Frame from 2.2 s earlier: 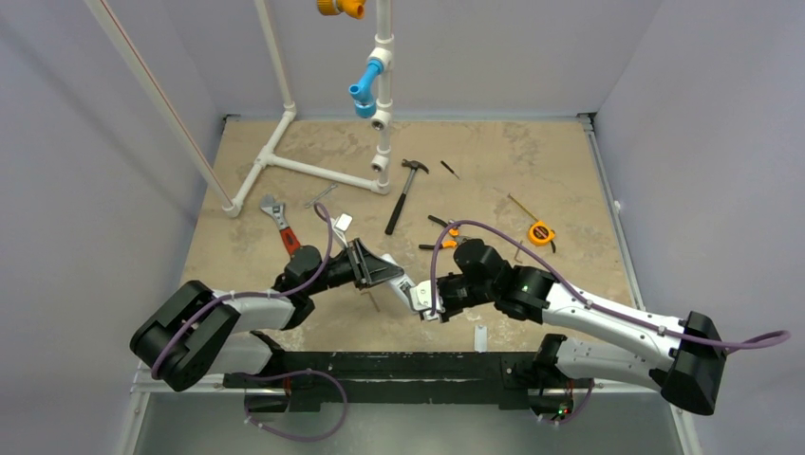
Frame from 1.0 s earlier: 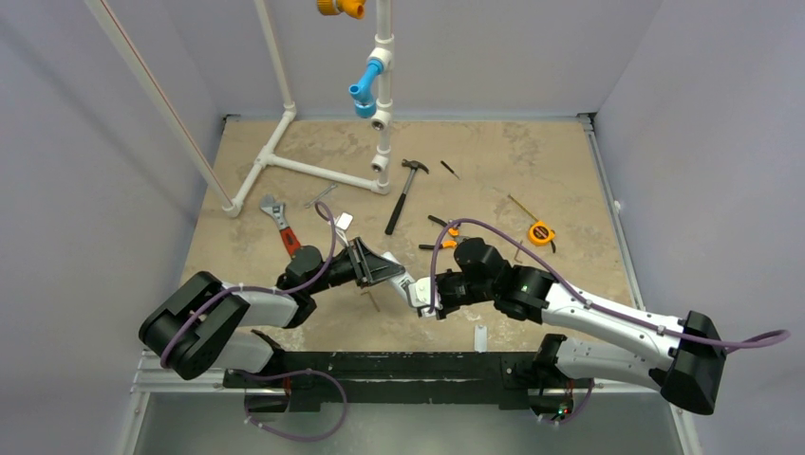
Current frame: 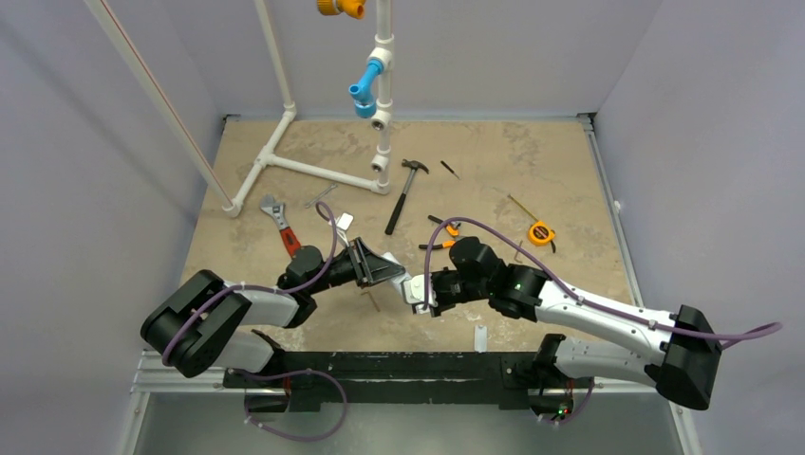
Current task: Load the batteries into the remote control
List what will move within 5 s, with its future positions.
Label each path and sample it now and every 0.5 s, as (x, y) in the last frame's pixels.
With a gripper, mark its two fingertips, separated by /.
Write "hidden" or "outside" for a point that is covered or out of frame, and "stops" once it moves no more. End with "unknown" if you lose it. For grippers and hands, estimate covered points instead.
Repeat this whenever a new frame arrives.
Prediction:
robot's right gripper: (410, 296)/(409, 293) (410, 296)/(410, 294) (411, 298)/(411, 296) (416, 294)/(415, 292) (420, 267)/(421, 264) (412, 266)/(428, 248) (407, 273)/(422, 261) (407, 284)/(416, 276) stops

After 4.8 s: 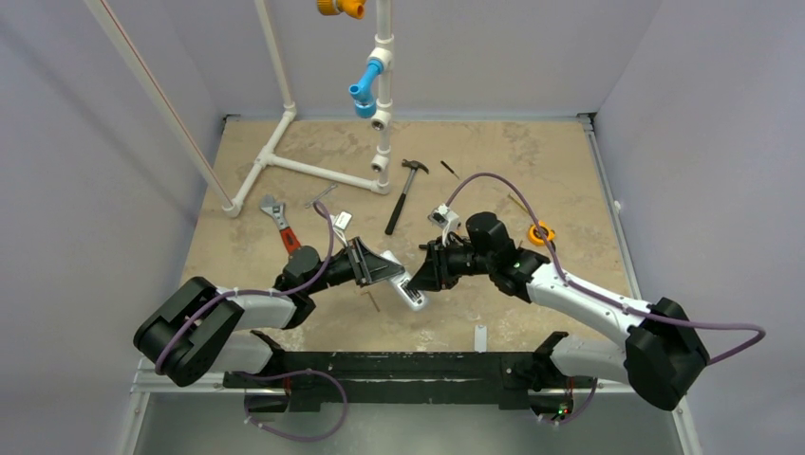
robot's right gripper: (411, 283)/(414, 281) (413, 280)/(422, 273) (409, 289)/(419, 280) (409, 294)/(418, 285) (410, 292)/(414, 287) (410, 292)/(415, 288) (412, 282)/(429, 267) (463, 286)/(488, 285) (478, 320)/(499, 322) (473, 329)/(489, 332) (469, 329)/(478, 331)

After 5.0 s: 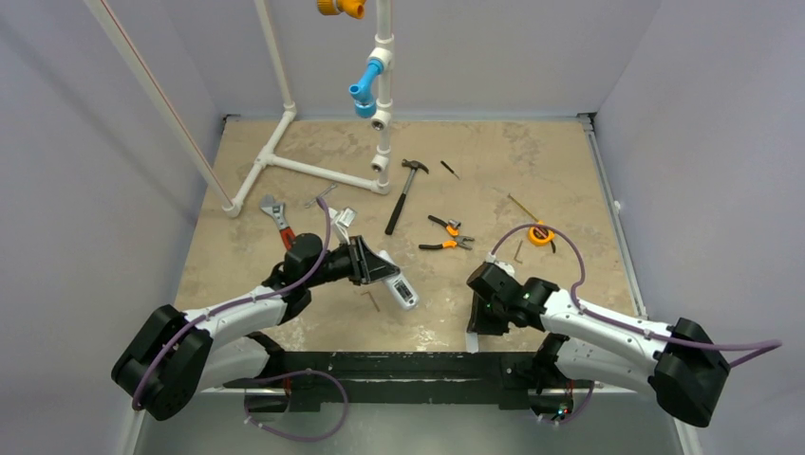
white battery cover: (472, 341) (459, 328) (448, 318) (447, 317) (447, 317) (447, 317) (447, 317) (447, 317) (447, 317) hidden (447, 318)
robot's right gripper: (469, 329)/(477, 331) (460, 323)/(466, 324) (445, 298)/(450, 300) (445, 281)/(463, 282) (443, 298)/(464, 291) (445, 320)/(461, 313) (442, 319)/(454, 313) stops

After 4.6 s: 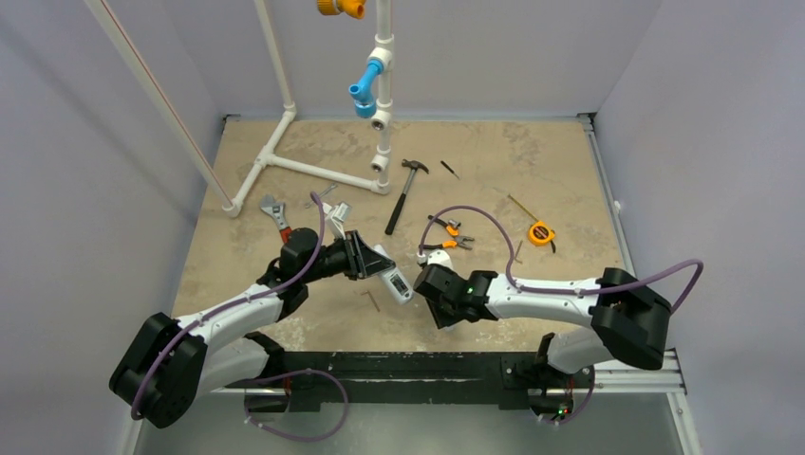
white remote control: (392, 274) (392, 274) (392, 274) (392, 274) (392, 274) (392, 274) (392, 274) (392, 274) (389, 271) (380, 264) (366, 261)
white battery cover: hidden (447, 318) (447, 319) (447, 319) (442, 317) (437, 311) (438, 309) (438, 309) (434, 310) (424, 308) (411, 300)
robot's left gripper: (390, 262)/(394, 262) (390, 262)/(394, 262) (391, 262)/(394, 262) (391, 262)/(394, 263) (391, 263)/(394, 263) (391, 263)/(394, 263) (391, 263)/(394, 263) (391, 263)/(394, 263) (385, 257)/(388, 257) (380, 254)/(383, 254) (362, 250)/(367, 250)
robot's right gripper: (438, 320)/(449, 315) (440, 319)/(448, 315) (445, 319)/(453, 316) (438, 320)/(457, 313) (436, 317)/(455, 311) (448, 309)/(454, 307) (446, 306)/(459, 304) (454, 304)/(457, 303) (444, 314)/(446, 313) (427, 314)/(429, 314) (414, 308)/(415, 307)

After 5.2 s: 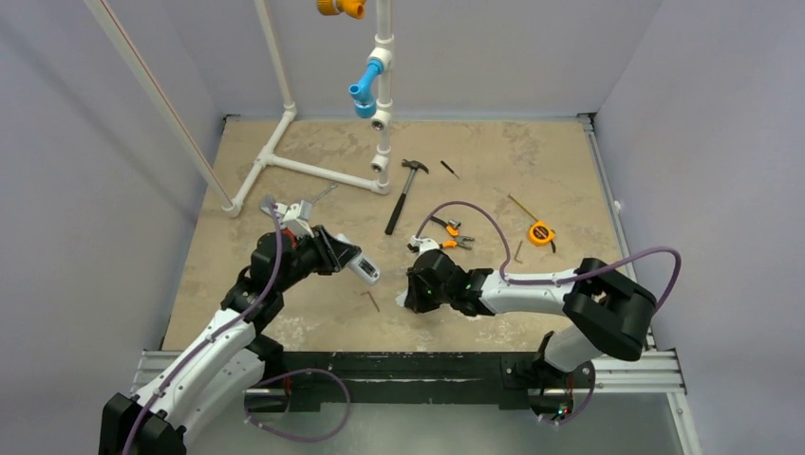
white battery cover: (405, 297) hidden (415, 282) (415, 281) hidden hidden hidden (414, 284) hidden hidden hidden
robot's right gripper: (406, 304)/(407, 303) (394, 284)/(396, 283) (403, 273)/(406, 273) (394, 260)/(414, 255) (407, 281)/(428, 275) (410, 286)/(426, 280) stops

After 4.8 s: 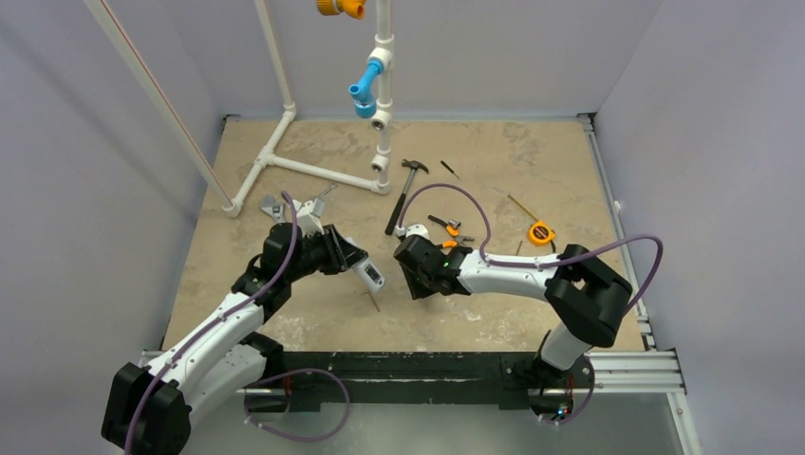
robot's right gripper: (414, 289)/(422, 285) (419, 286)/(425, 284) (419, 262)/(452, 256) (416, 262)/(445, 256) (433, 229)/(445, 235) (446, 221)/(447, 227) (446, 225)/(445, 226) (450, 222)/(447, 229) (414, 263)/(437, 261) (416, 298)/(442, 284) (411, 295)/(429, 284)

